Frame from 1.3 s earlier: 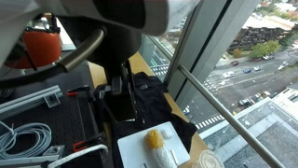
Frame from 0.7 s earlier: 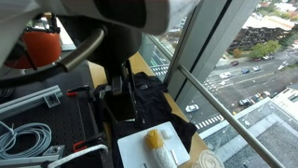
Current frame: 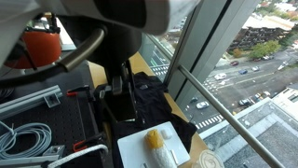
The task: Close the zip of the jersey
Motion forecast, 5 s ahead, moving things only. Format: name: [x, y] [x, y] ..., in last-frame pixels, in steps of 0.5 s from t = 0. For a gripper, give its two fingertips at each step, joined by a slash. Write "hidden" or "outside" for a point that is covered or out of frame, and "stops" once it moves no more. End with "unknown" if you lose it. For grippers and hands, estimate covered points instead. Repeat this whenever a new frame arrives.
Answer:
gripper: [130, 112]/[126, 76] [130, 112]/[126, 76] [130, 112]/[126, 76] [130, 112]/[126, 76] [131, 111]/[126, 77] [149, 110]/[141, 84] [160, 101]/[151, 84] [155, 107]/[148, 91] [151, 115]/[145, 99] [148, 119]/[143, 104] [146, 124]/[142, 109]

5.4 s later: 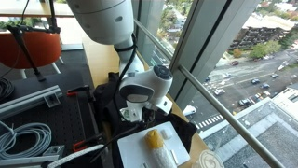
zipper pull: hidden hidden hidden hidden [143, 121] [142, 119] [141, 116] [139, 110] [138, 105] [137, 103] [136, 99]
gripper: [146, 126]/[141, 111] [144, 123]/[142, 115] [144, 120]/[143, 119] [143, 119]/[143, 118] [141, 118]/[141, 117] [139, 117]/[139, 116] [138, 113]/[138, 112] [137, 108]/[137, 107] [134, 104]/[134, 103] [133, 102]/[133, 102] [131, 101]/[130, 100]

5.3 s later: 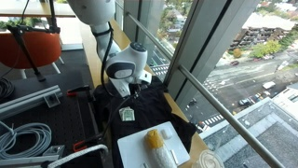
zipper pull: [135, 97] [133, 92] [132, 88] [130, 84] [128, 80] [126, 76] [125, 73] [123, 72] stops
gripper: [130, 99]/[130, 98] [129, 94]/[128, 93] [127, 90]/[126, 89] [126, 87]/[125, 86] [124, 83]/[123, 82] [122, 78]/[121, 77] [120, 76]/[119, 75] [118, 72]/[117, 72] stops

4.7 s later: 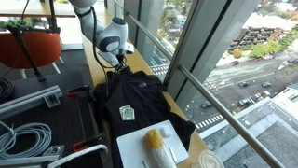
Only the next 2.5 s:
gripper: [118, 70]/[118, 70] [118, 71]/[117, 70] [121, 72]/[116, 67] [131, 77]/[122, 68] [137, 79]/[126, 69] [139, 79]/[128, 68]

